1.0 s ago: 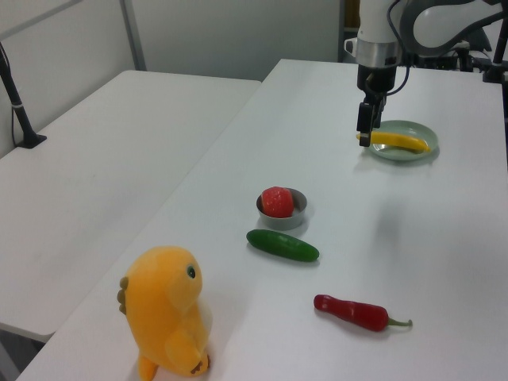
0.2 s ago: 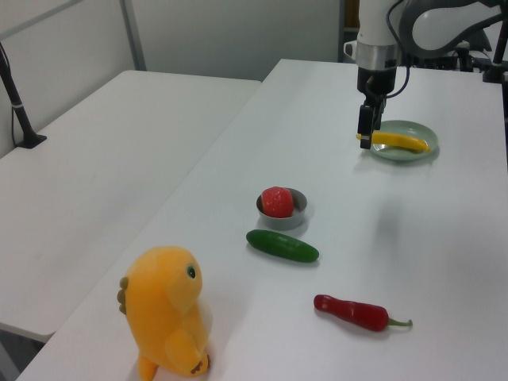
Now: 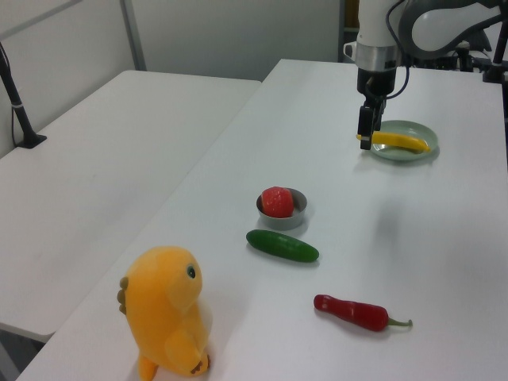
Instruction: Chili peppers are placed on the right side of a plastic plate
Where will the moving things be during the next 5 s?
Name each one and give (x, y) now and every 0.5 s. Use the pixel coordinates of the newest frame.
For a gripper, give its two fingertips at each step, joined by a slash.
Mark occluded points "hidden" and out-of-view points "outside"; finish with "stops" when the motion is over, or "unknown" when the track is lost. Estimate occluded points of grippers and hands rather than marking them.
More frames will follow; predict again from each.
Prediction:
red chili pepper: (359, 314) (359, 314) (359, 314) (359, 314) (359, 314) (359, 314) (359, 314) (359, 314) (359, 311) (354, 289) (339, 246)
gripper: (376, 132)/(367, 150) (377, 135)/(368, 153) (377, 135)/(368, 153) (377, 136)/(369, 155) (377, 146)/(367, 165) (383, 186)/(372, 209) (362, 222)/(348, 244) (366, 275)/(355, 305) (361, 293)/(353, 326) (355, 307)/(352, 320) (334, 268)/(330, 280)

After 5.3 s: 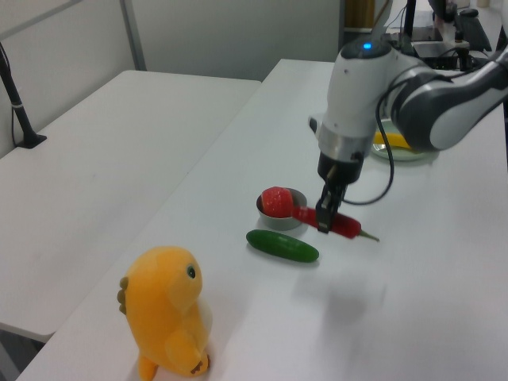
red chili pepper: (332, 223) (327, 166) (337, 128) (362, 104) (394, 91) (405, 102) (405, 114) stops
gripper: (329, 227)/(324, 237) (323, 165)/(316, 173) (332, 131)/(325, 139) (360, 102)/(355, 109) (396, 91)/(394, 99) (404, 105)/(402, 112) (405, 101)/(399, 117) (389, 93)/(378, 111) (382, 84)/(369, 99) (377, 90)/(366, 106) (375, 102)/(364, 118)

